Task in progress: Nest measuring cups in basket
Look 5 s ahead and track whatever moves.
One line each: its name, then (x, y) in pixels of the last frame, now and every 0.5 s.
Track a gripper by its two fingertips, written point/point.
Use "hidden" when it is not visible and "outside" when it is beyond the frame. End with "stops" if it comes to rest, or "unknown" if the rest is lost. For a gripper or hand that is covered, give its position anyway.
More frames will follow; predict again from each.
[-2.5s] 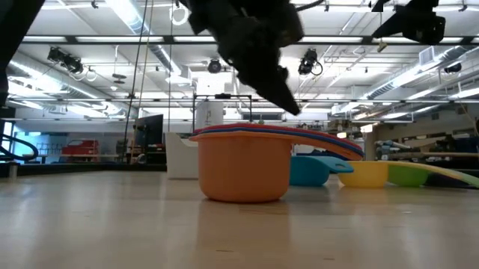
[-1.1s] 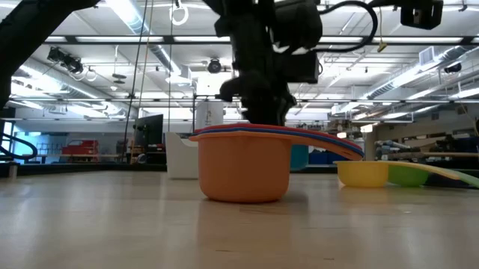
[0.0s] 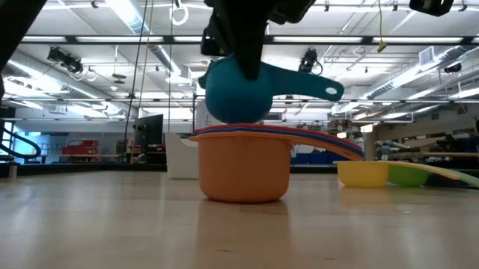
teal measuring cup: (253, 87) (252, 102) (252, 135) (252, 141) stops
robot's left gripper: (250, 80)/(251, 78) (264, 99)/(266, 98) (248, 107)/(258, 98) (298, 91)/(318, 74) (326, 134)/(349, 126) (335, 141)/(355, 140) (369, 128)/(397, 110) (355, 98)/(369, 85) (340, 106)/(347, 93) (343, 104)/(349, 91) (366, 89)/(375, 78)
robot's right gripper: outside outside outside outside outside outside outside outside outside/(368, 15) (349, 26)/(364, 46) (361, 21)/(374, 41)

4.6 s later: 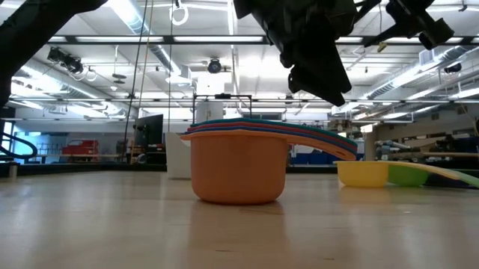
yellow measuring cup: (375, 173) (375, 173) (375, 173) (374, 173) (374, 173) (357, 153) (333, 131) (305, 114) (276, 96) (263, 103) (260, 125)
robot's left gripper: (343, 104)/(349, 91) (366, 88)/(375, 79) (374, 106)/(383, 93) (372, 152)/(380, 153) (365, 170)/(367, 174) (358, 168)/(359, 168) (319, 110)/(320, 110) (293, 80)/(294, 79) (270, 70)/(272, 68) (264, 111)/(267, 110) (258, 117)/(276, 112)
robot's right gripper: (349, 27)/(365, 46) (363, 18)/(374, 39) outside outside outside outside outside outside outside outside outside

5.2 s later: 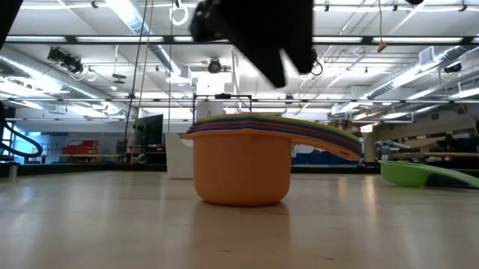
green measuring cup: (418, 174) (418, 174) (418, 174) (418, 174) (418, 174) (418, 174) (418, 174) (416, 174) (405, 166) (368, 134) (304, 88)
robot's left gripper: (281, 91)/(305, 78) (328, 105)/(364, 87) (326, 145)/(354, 141) (353, 131)/(385, 120) (384, 112)/(410, 102) (408, 137)/(426, 139) (402, 160)/(408, 170) (395, 165)/(395, 171) (389, 168)/(389, 168) (351, 126)/(351, 126) (286, 74)/(286, 74)

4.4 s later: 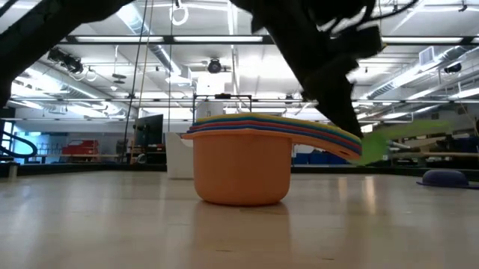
green measuring cup: (380, 143) (317, 97) (265, 78) (251, 100) (254, 120) (256, 128) stops
robot's left gripper: (362, 137)/(362, 137) (302, 81)/(302, 81) (247, 39)/(247, 39) (247, 90)/(247, 90) (251, 93)/(259, 90) (258, 62)/(276, 48) (223, 2)/outside outside outside outside outside
robot's right gripper: outside outside outside outside outside outside outside outside/(322, 41) (310, 89)/(290, 107) (331, 160)/(307, 155) (361, 150)/(331, 154)

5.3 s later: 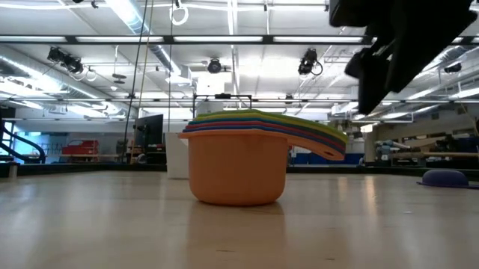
purple measuring cup: (452, 180) (452, 180) (452, 180) (451, 180) (448, 178) (444, 175) (437, 155) (424, 108) (347, 77) (271, 47) (265, 79)
robot's left gripper: outside (120, 9)/(119, 8) (121, 16)/(120, 15) (119, 10)/(119, 9) (120, 8)/(119, 7) (120, 8)/(120, 7) outside (135, 22)/outside (129, 22)/outside (130, 20)/outside (128, 18)/outside
robot's right gripper: (392, 93)/(365, 114) (442, 79)/(436, 93) outside outside outside outside outside outside outside outside (332, 36)/(332, 36)

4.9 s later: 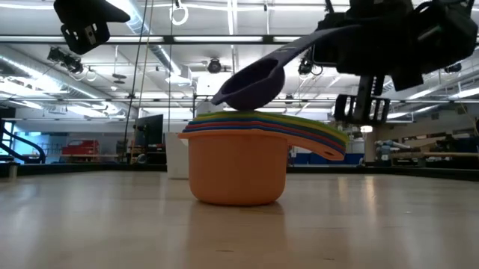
orange measuring cup: (245, 164) (245, 164) (245, 164) (245, 164) (245, 164) (245, 164) (245, 164) (245, 164) (245, 164) (241, 163) (236, 161)
blue measuring cup: (247, 155) (247, 155) (247, 155) (247, 155) (247, 155) (247, 155) (247, 155) (247, 155) (246, 155) (243, 153) (237, 151)
red measuring cup: (249, 148) (249, 148) (249, 148) (249, 148) (249, 148) (249, 148) (249, 148) (249, 148) (248, 148) (244, 147) (239, 144)
teal measuring cup: (250, 140) (250, 140) (250, 140) (250, 140) (250, 140) (250, 140) (250, 140) (250, 140) (249, 140) (246, 139) (240, 137)
yellow measuring cup: (251, 134) (252, 134) (253, 134) (253, 134) (253, 134) (253, 134) (253, 134) (253, 134) (252, 134) (247, 133) (242, 130)
green measuring cup: (254, 127) (255, 127) (256, 127) (256, 127) (256, 127) (256, 127) (256, 127) (256, 127) (254, 127) (250, 126) (244, 123)
purple measuring cup: (266, 75) (263, 97) (260, 108) (259, 110) (260, 116) (260, 119) (260, 119) (260, 119) (258, 119) (253, 118) (247, 116)
robot's left gripper: (128, 19)/outside (131, 10)/outside (132, 12)/outside (132, 11)/outside (131, 8)/outside (129, 6)/outside (135, 12)/outside (136, 14)/outside (136, 14)/outside (134, 12)/outside (133, 11)/outside
robot's right gripper: (337, 31)/(337, 31) (329, 60)/(329, 64) (329, 93)/(330, 109) (340, 109)/(345, 125) (331, 105)/(337, 130) (329, 120)/(339, 149) (332, 86)/(319, 105) (357, 95)/(327, 113) (331, 141)/(303, 136) (328, 170)/(309, 170) (315, 164)/(302, 166)

